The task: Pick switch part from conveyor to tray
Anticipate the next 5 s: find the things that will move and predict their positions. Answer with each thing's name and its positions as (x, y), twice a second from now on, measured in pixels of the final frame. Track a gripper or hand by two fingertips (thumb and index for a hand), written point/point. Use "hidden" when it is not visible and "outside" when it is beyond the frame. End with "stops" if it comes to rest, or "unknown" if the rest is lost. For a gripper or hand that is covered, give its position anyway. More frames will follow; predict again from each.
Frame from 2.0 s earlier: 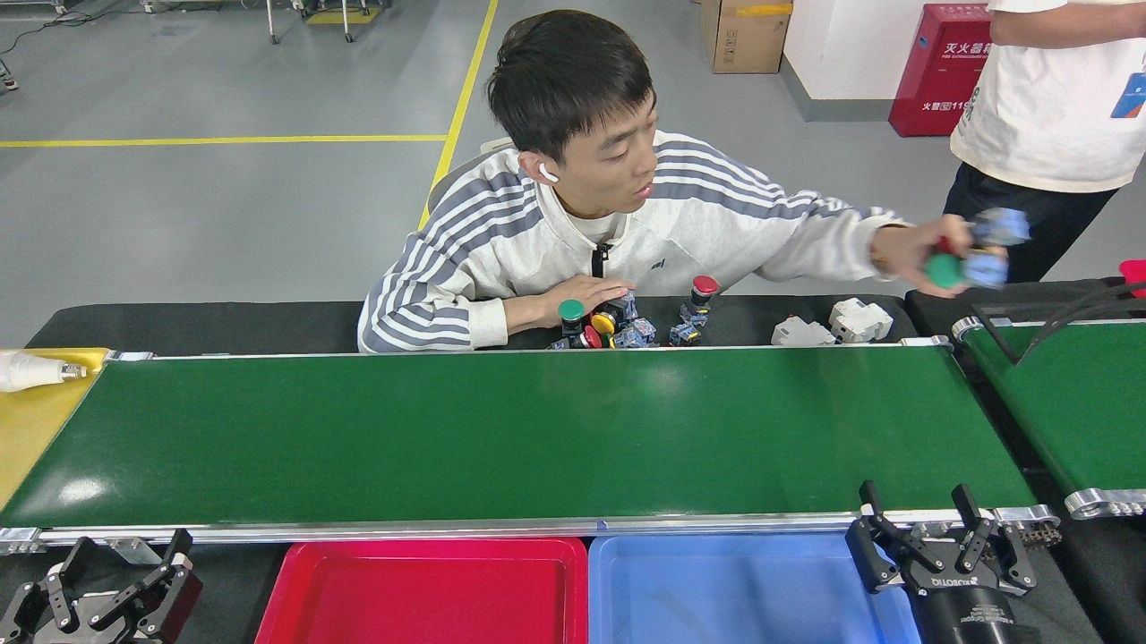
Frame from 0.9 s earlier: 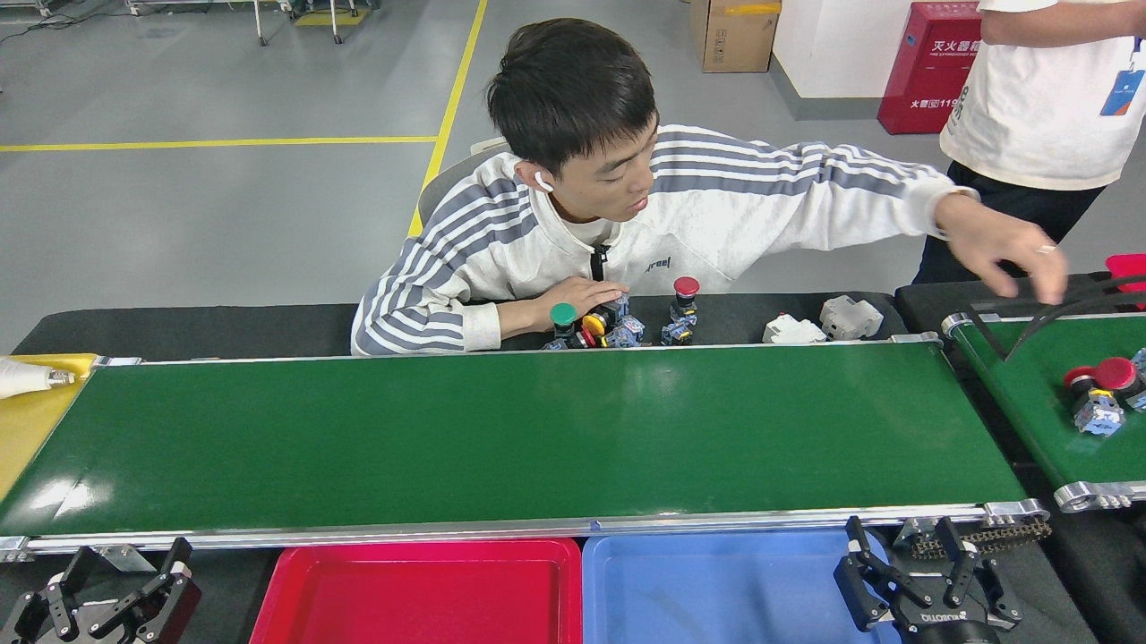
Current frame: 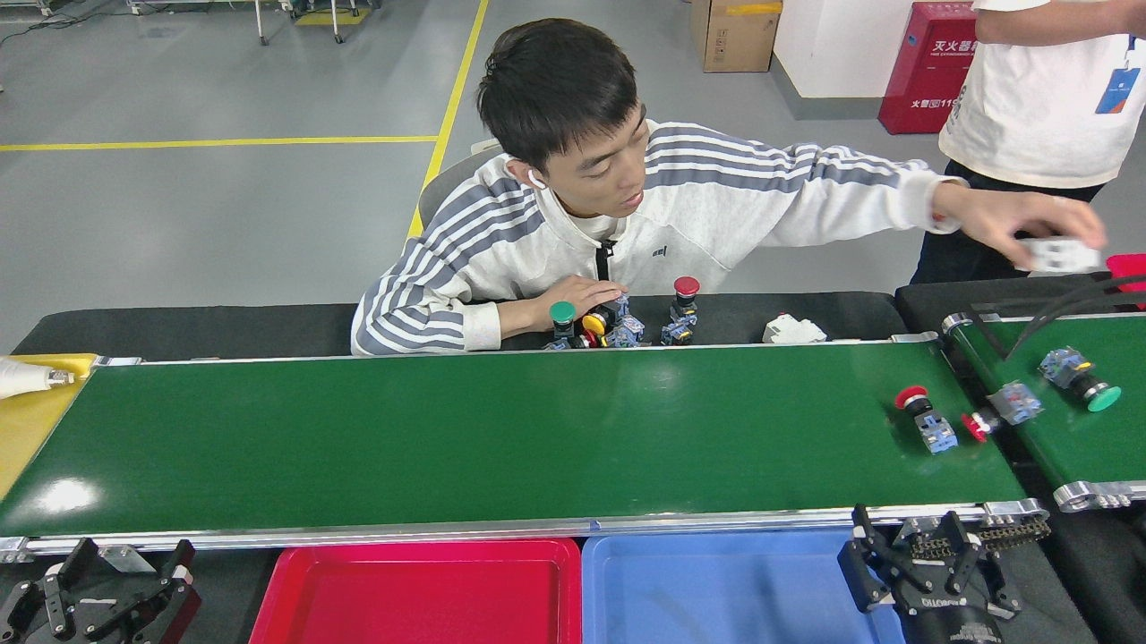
red push-button switch: (926, 420) (867, 427) (827, 428) (773, 425) (677, 410) (479, 628) (451, 640) stops
red push-button switch: (1003, 411) (958, 422) (915, 424) (872, 425) (828, 424) (795, 429) (752, 429) (715, 431) (678, 432) (636, 427) (595, 416)
green push-button switch: (1080, 379) (1032, 384) (958, 415) (917, 416) (872, 413) (841, 420) (799, 419) (762, 421) (724, 422) (681, 418) (637, 410)
white circuit breaker: (1060, 256) (1125, 361) (1087, 370) (1041, 372) (1015, 379) (954, 395) (898, 386) (859, 388) (825, 391) (790, 392) (753, 392)
red push-button switch: (680, 311) (680, 311) (677, 327) (677, 329) (677, 322) (993, 262) (1084, 373) (1047, 382) (1004, 409) (947, 434) (909, 435)
green push-button switch: hidden hidden hidden (700, 333) (705, 327) (1047, 242) (1134, 378) (1107, 398) (1063, 406) (1006, 419) (955, 440)
red push-button switch: hidden hidden hidden hidden (677, 334) (1008, 239) (1060, 339) (1068, 350) (1058, 366) (1026, 395) (976, 424)
yellow push-button switch: (605, 322) (605, 322) (605, 322) (602, 321) (596, 318) (607, 322) (602, 320) (602, 317) (614, 305) (807, 316) (1115, 354)
red push-button switch: (621, 336) (621, 336) (621, 336) (620, 336) (612, 333) (623, 333) (620, 333) (621, 333) (633, 327) (818, 339) (1121, 376)
green push-button switch: hidden hidden hidden hidden (600, 340) (608, 342) (605, 342) (608, 339) (623, 328) (639, 318) hidden
seated person's left hand: (603, 281)/(625, 288) (602, 281)/(623, 288) (602, 281)/(623, 288) (595, 281)/(615, 292) (587, 281)/(607, 292) (598, 283)/(619, 292) (593, 283)/(614, 292) (586, 276)/(604, 284) (578, 271)/(594, 278) (584, 276)/(600, 287) (589, 279)/(605, 294)
seated person's right hand: (1028, 265)/(1096, 245) (975, 304)/(1024, 314) (639, 313)/(703, 342) (657, 341)/(696, 340) (659, 327)/(693, 333) (949, 274)/(999, 280) (1063, 327)/(1095, 360) (676, 299)/(696, 318) (618, 312)/(630, 336) (798, 316)/(809, 342) (999, 328)/(1017, 350)
robot's left gripper: (96, 548)/(187, 551) (97, 550)/(188, 554) (96, 555)/(186, 557) (87, 555)/(178, 557) (62, 571)/(154, 564) stops
robot's right gripper: (947, 505)/(864, 500) (930, 467)/(850, 462) (882, 442)/(810, 438) (796, 433)/(793, 433) (656, 423)/(648, 429) (553, 510)/(514, 586) (867, 525)/(791, 536) (828, 467)/(753, 478) (749, 428)/(681, 443) (694, 408)/(629, 425) (623, 422)/(618, 424)

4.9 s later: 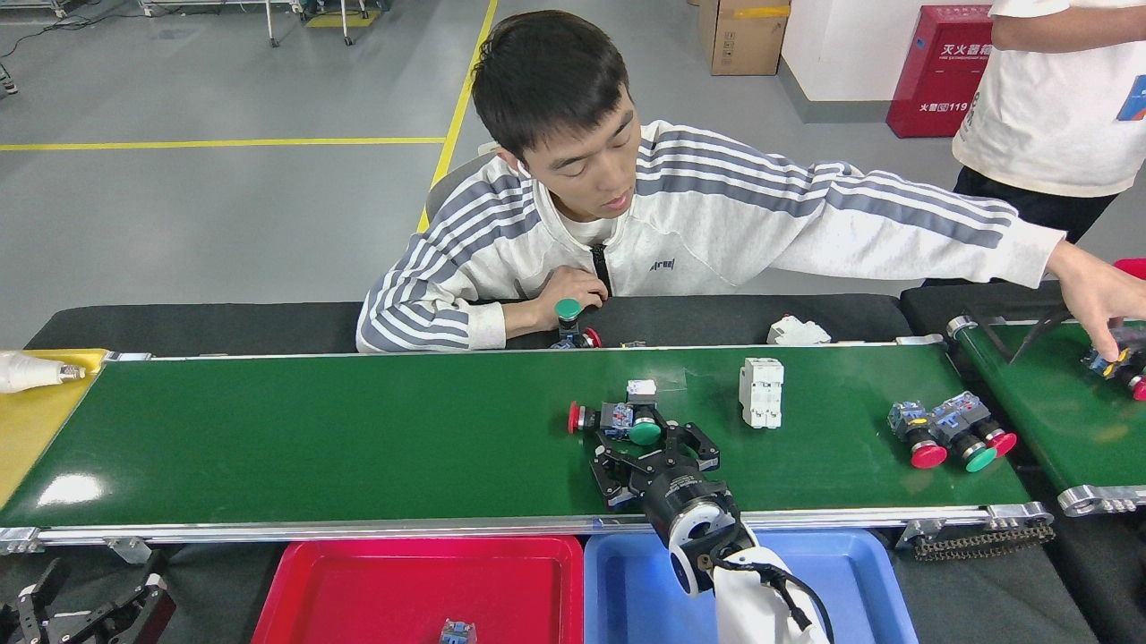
red push-button switch: (602, 419) (571, 407) (430, 615) (404, 622) (385, 628) (385, 628) (386, 626) (382, 627) (376, 630) (369, 634) (367, 634)
green push-button switch: (643, 411) (615, 403) (480, 574) (476, 589) (473, 601) (473, 601) (473, 598) (468, 599) (461, 600) (436, 599) (424, 599)
white circuit breaker: (761, 392) (725, 393) (684, 394) (644, 395) (606, 395) (565, 397) (524, 397) (480, 399) (434, 402) (394, 407) (436, 463)
white circuit breaker: (799, 336) (799, 336) (799, 336) (797, 335) (795, 334) (795, 334) (792, 334) (991, 313) (1091, 324) (1031, 352) (997, 359)
red push-button switch: (917, 435) (881, 436) (840, 437) (800, 438) (761, 438) (718, 438) (675, 437) (635, 434) (562, 516) (513, 632) (525, 642)
green push-button switch: (963, 440) (926, 438) (885, 438) (844, 438) (803, 439) (761, 440) (706, 437) (664, 430) (583, 504) hidden (555, 642)
red push-button switch: (985, 424) (947, 426) (906, 428) (867, 428) (828, 429) (786, 428) (743, 426) (700, 418) (654, 416) (604, 420) (560, 423)
yellow push-button switch: (1124, 354) (1081, 354) (1051, 365) (948, 384) (860, 399) (821, 400) (780, 399) (736, 399) (691, 399) (643, 399) (599, 403)
red push-button switch: (1132, 376) (1083, 376) (1057, 385) (985, 406) (924, 423) (884, 424) (843, 424) (798, 422) (750, 420) (700, 420) (658, 424)
green push-button switch: hidden (1142, 340) (1112, 352) (1077, 360) (1048, 369) (1019, 389) (966, 423) (916, 427) (867, 424) (817, 422) (774, 425)
red push-button switch: (582, 340) (582, 340) (591, 336) (601, 332) (689, 304) (1015, 354) (1072, 379) (1006, 384) (933, 403) (868, 421) (824, 423)
green push-button switch: hidden hidden hidden hidden (704, 312) (998, 330) (1060, 343) (1028, 349) (988, 358) (930, 387) (884, 417)
green push-button switch: (568, 327) (568, 327) (562, 322) (548, 321) (537, 321) (537, 322) (537, 322) (531, 323) (521, 325) (511, 326) (815, 301)
seated person's left hand: (591, 281)/(607, 295) (584, 274)/(598, 288) (575, 270)/(591, 283) (575, 275)/(591, 289) (577, 280)/(593, 294) (586, 280)/(605, 293) (589, 279)/(609, 292) (581, 280)/(601, 292) (571, 281)/(591, 292) (529, 290)/(548, 301) (539, 287)/(559, 297)
seated person's right hand: (1096, 334)/(1112, 360) (665, 305)/(687, 318) (577, 320)/(586, 347) (581, 322)/(601, 342) (667, 304)/(708, 317) (970, 318)/(1022, 329) (816, 316)/(875, 338) (950, 308)/(1013, 297) (883, 302)/(928, 291) (552, 306)/(563, 322) (794, 289)/(812, 290)
robot's left gripper: (67, 566)/(158, 558) (69, 563)/(159, 556) (69, 563)/(159, 556) (65, 566)/(156, 559) (115, 530)/(202, 533) (287, 455)/(364, 475) (354, 429)/(427, 448) (394, 423)/(462, 442) (411, 410)/(478, 422) (408, 412)/(408, 412) (416, 435)/(419, 436)
robot's right gripper: (629, 421)/(620, 424) (603, 419)/(599, 421) (521, 535)/(461, 603) (835, 535)/(756, 539) (831, 489)/(752, 491) (808, 458)/(734, 462) (715, 443)/(646, 458) (649, 433)/(644, 434) (573, 507)/(548, 530) (558, 538)/(502, 606) (842, 519)/(765, 520)

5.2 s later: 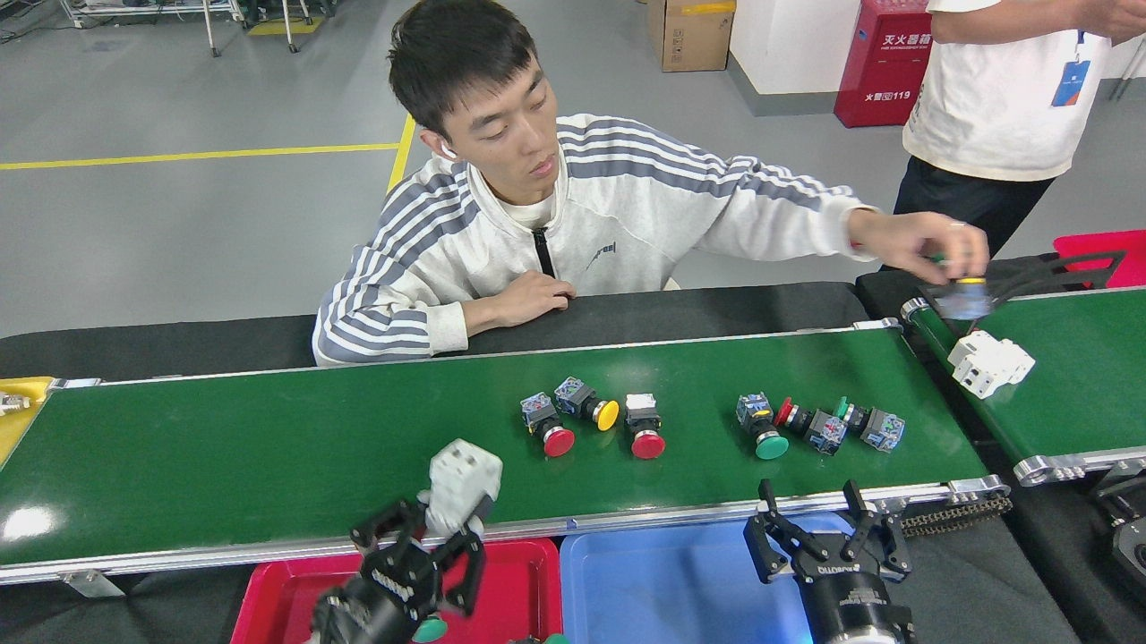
red push-button switch: (367, 633) (378, 631) (391, 624) (394, 624) (383, 629) (367, 635) (376, 632) (395, 625) (404, 619) (395, 624) (369, 635)
green push-button switch: (424, 599) (434, 595) (451, 589) (454, 589) (438, 605) (423, 610) (433, 606) (455, 597) (468, 595) (458, 602) (430, 612)
white circuit breaker: (460, 488) (622, 631) (681, 626) (684, 624) (671, 626) (657, 623) (667, 624) (688, 627) (701, 629) (689, 626) (661, 622)
white circuit breaker: (990, 363) (963, 387) (954, 414) (920, 418) (865, 412) (802, 404) (782, 409) (780, 419) (756, 425) (698, 421) (626, 419)
red push-button switch: (546, 424) (526, 426) (504, 424) (469, 424) (414, 431) (351, 436) (355, 455) (406, 502) (446, 557) (440, 581) (369, 588)
yellow push-button switch: (585, 404) (567, 404) (547, 404) (512, 406) (459, 411) (393, 413) (371, 404) (371, 392) (351, 385) (294, 391) (213, 413)
red push-button switch: (645, 426) (622, 429) (601, 431) (564, 431) (511, 435) (448, 441) (426, 439) (422, 431) (399, 427) (341, 432) (262, 454)
green push-button switch: (761, 426) (741, 431) (717, 441) (607, 484) (494, 614) (478, 618) (489, 614) (511, 608) (521, 606) (516, 611) (486, 619)
red push-button switch: (811, 424) (793, 431) (773, 429) (738, 431) (685, 431) (623, 430) (600, 432) (592, 433) (554, 432) (491, 434) (418, 447)
green push-button switch: (872, 424) (852, 433) (834, 440) (799, 442) (744, 439) (682, 436) (655, 437) (641, 437) (609, 440) (502, 571) (491, 603)
green push-button switch: (960, 290) (1035, 341) (1035, 362) (984, 386) (913, 362) (847, 353) (831, 359) (835, 371) (817, 376) (761, 373) (690, 367)
seated person's left hand: (555, 283)/(577, 292) (572, 282)/(594, 292) (596, 274)/(616, 292) outside (519, 290)/(540, 296) (492, 269)/(512, 282) (494, 244)/(518, 256) (505, 220)/(534, 225) (519, 219)/(550, 223) (505, 225)/(535, 229) (458, 228)/(490, 231)
seated person's right hand: (942, 279)/(967, 274) (937, 256)/(956, 261) (715, 262)/(729, 259) (647, 296)/(668, 300) (599, 279)/(614, 293) (514, 253)/(536, 271) (474, 236)/(499, 254) (484, 219)/(501, 237) (499, 220)/(517, 237) (485, 225)/(505, 243) (440, 230)/(459, 249)
robot's left gripper: (477, 500)/(483, 503) (574, 580)/outside (370, 524)/(445, 541) (229, 538)/(314, 539) (336, 476)/(414, 486) (337, 454)/(409, 457) (332, 438)/(339, 437) (388, 516)/(441, 544) (319, 526)/(391, 553) (193, 548)/(274, 548) (190, 500)/(266, 503)
robot's right gripper: (846, 483)/(767, 483) (798, 438)/(724, 440) (745, 437)/(740, 438) (617, 482)/(555, 526) (642, 496)/(576, 538) (842, 493)/(767, 501) (704, 438)/(646, 474) (652, 431)/(594, 466) (599, 442)/(597, 443) (542, 534)/(490, 606) (769, 463)/(700, 485)

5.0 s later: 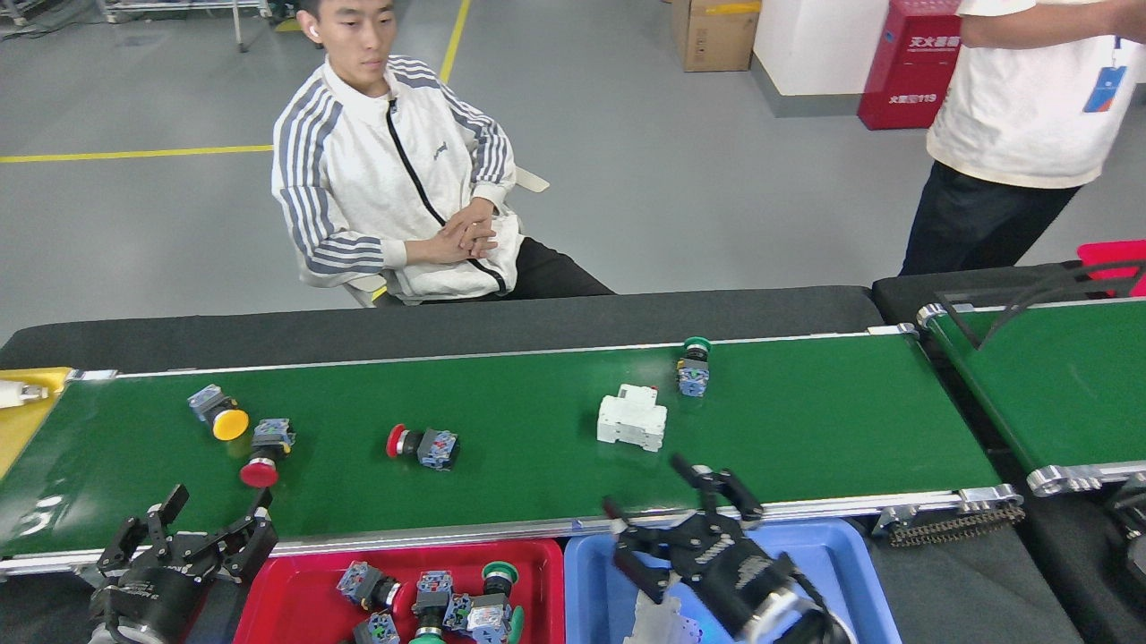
red push-button switch: (371, 635) (350, 640) (347, 640) (363, 637) hidden hidden hidden hidden hidden hidden hidden
green push-button switch: (432, 612) (406, 618) (403, 619) (422, 614) (424, 614) (421, 614) (421, 614) (421, 614) (426, 612) stops
white circuit breaker: (663, 623) (637, 621) (634, 621) (653, 624) (655, 624) (652, 624) (652, 624) (652, 624) (655, 623) stops
white circuit breaker: (630, 419) (557, 422) (509, 427) (496, 428) (458, 431) (417, 436) (381, 440) (339, 442) (309, 442) (269, 445) (236, 444)
red push-button switch: (371, 587) (344, 603) (339, 605) (359, 594) (365, 591) (360, 592) (360, 592) (360, 592) (366, 587) stops
yellow push-button switch: (218, 411) (132, 439) (79, 450) (75, 434) (39, 435) hidden hidden hidden hidden hidden hidden
red push-button switch: (267, 453) (187, 470) (146, 476) (285, 597) (316, 634) (315, 639) (315, 639) (315, 639) (320, 635) (326, 637) (345, 639)
green push-button switch: (487, 619) (465, 624) (462, 624) (477, 621) (480, 621) (476, 621) (476, 621) (476, 621) (481, 619) stops
red push-button switch: (423, 445) (344, 463) (294, 472) (282, 464) (242, 465) (197, 472) (159, 476) (119, 467) (129, 457) (288, 600) (295, 622)
green push-button switch: (492, 603) (468, 608) (464, 608) (483, 607) (488, 608) (485, 608) (485, 608) (485, 608) (490, 605) stops
green push-button switch: (695, 367) (621, 367) (576, 370) (568, 374) (535, 377) (496, 379) (463, 382) (425, 386) (397, 386) (360, 390) (330, 390)
seated person's left hand: (460, 227)/(492, 231) (420, 235)/(452, 237) (411, 236)/(443, 238) (437, 231)/(470, 235) (444, 227)/(476, 231) (439, 231)/(471, 234) (435, 231)/(468, 234) (435, 231)/(467, 234) (443, 228)/(475, 231) (446, 227)/(478, 231) (453, 227)/(485, 231)
seated person's right hand: (442, 229)/(462, 249) (402, 237)/(422, 255) (393, 238)/(412, 256) (421, 233)/(441, 251) (427, 231)/(446, 249) (423, 232)/(442, 250) (419, 233)/(439, 250) (419, 233)/(439, 250) (427, 231)/(445, 249) (430, 231)/(449, 249) (437, 230)/(457, 249)
standing person's left hand: outside (1099, 0)/(1121, 5) (1091, 0)/(1113, 5) (1126, 2)/(1143, 12) (1128, 3)/(1144, 16) (1118, 10)/(1136, 33) (1111, 9)/(1129, 29) (1005, 122)/(998, 145) (922, 158)/(910, 175) stops
standing person's right hand: outside outside outside outside outside outside (1123, 18)/(1135, 34) (1135, 30)/(1144, 44) (1122, 99)/(1133, 112) outside (1067, 122)/(1060, 138)
robot's left gripper: (189, 499)/(266, 502) (129, 494)/(205, 480) (148, 478)/(154, 477) (250, 583)/(318, 616) (121, 581)/(212, 577) (99, 514)/(188, 503) (94, 496)/(176, 477) (95, 465)/(164, 442) (143, 452)/(159, 448) (251, 556)/(317, 586) (152, 547)/(239, 545)
robot's right gripper: (741, 462)/(673, 489) (879, 461)/(804, 468) (864, 462)/(790, 471) (891, 460)/(815, 470) (915, 482)/(837, 489) (915, 484)/(837, 491) (914, 484)/(836, 491) (911, 463)/(833, 470) (908, 471)/(831, 478) (917, 470)/(839, 477) (923, 472)/(845, 478)

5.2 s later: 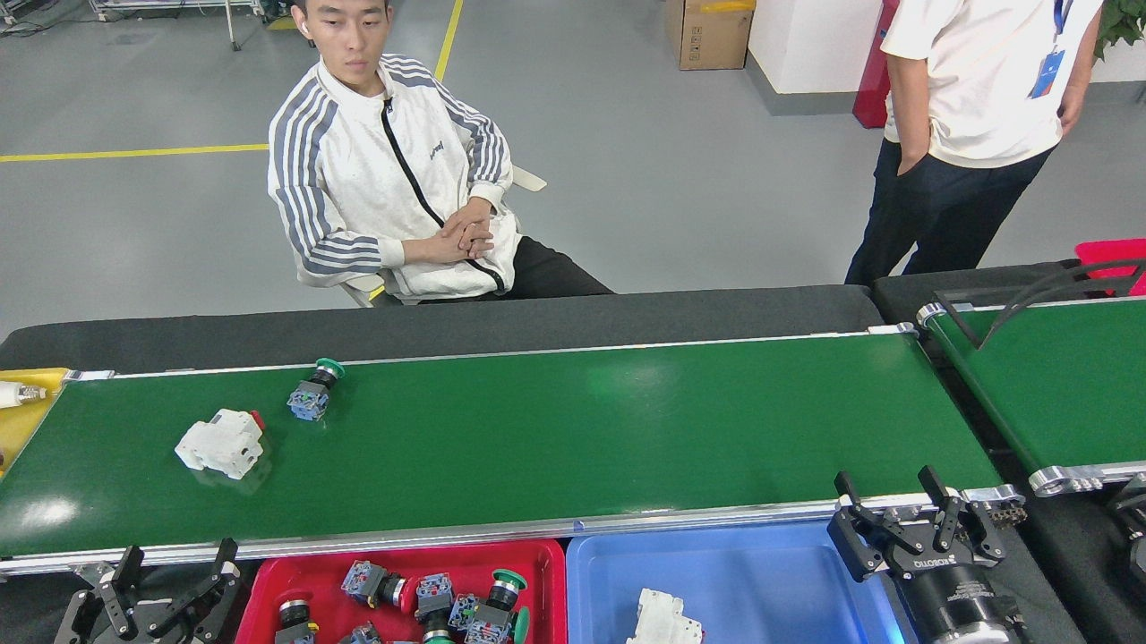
white circuit breaker: (220, 444) (172, 450) (132, 448) (146, 434) (186, 432) (418, 550) (616, 571) (782, 585) (827, 583) (834, 589) (835, 589)
green push-button switch: (315, 390) (272, 395) (226, 400) (221, 402) (227, 402) (247, 401) (202, 407) (163, 410) (145, 401) (121, 395) (86, 394)
seated person's left hand: (457, 227)/(489, 231) (450, 227)/(482, 231) (445, 227)/(477, 231) (446, 227)/(478, 231) (449, 227)/(481, 231) (458, 227)/(491, 231) (453, 227)/(485, 231) (453, 227)/(485, 231) (471, 226)/(502, 231) (483, 231)/(497, 246) (477, 252)/(479, 269)
seated person's right hand: (441, 229)/(460, 249) (434, 230)/(454, 249) (429, 231)/(447, 249) (430, 231)/(448, 249) (433, 231)/(452, 249) (442, 229)/(462, 249) (437, 229)/(457, 249) (437, 229)/(457, 249) (455, 227)/(475, 246) (473, 232)/(490, 256) (482, 262)/(495, 284)
standing person's left hand: (922, 157)/(904, 173) (900, 145)/(883, 161) (919, 149)/(902, 164) (937, 149)/(919, 164) (951, 148)/(933, 162) (947, 146)/(929, 161) (948, 149)/(928, 165) (950, 150)/(931, 165) (974, 156)/(954, 170) (987, 159)/(967, 173) (988, 158)/(969, 173)
standing person's right hand: (1067, 122)/(1060, 138) (1054, 116)/(1048, 132) (1087, 128)/(1080, 144) (1105, 135)/(1098, 151) (1119, 141)/(1111, 157) (1128, 149)/(1121, 165) (1125, 145)/(1118, 161) (1128, 147)/(1120, 163) outside outside outside
robot's left gripper: (144, 550)/(231, 544) (115, 488)/(198, 476) (110, 466)/(188, 447) (127, 445)/(143, 440) (215, 446)/(230, 447) (401, 590)/(413, 603) (632, 566)/(655, 598) (662, 549)/(727, 631) (270, 491)/(351, 502) (127, 549)/(217, 553) (112, 538)/(200, 548)
robot's right gripper: (923, 472)/(845, 477) (924, 473)/(845, 478) (921, 473)/(843, 479) (917, 465)/(839, 472) (929, 470)/(850, 475) (940, 480)/(860, 484) (961, 480)/(877, 480) (962, 485)/(878, 484) (963, 523)/(880, 523) stops

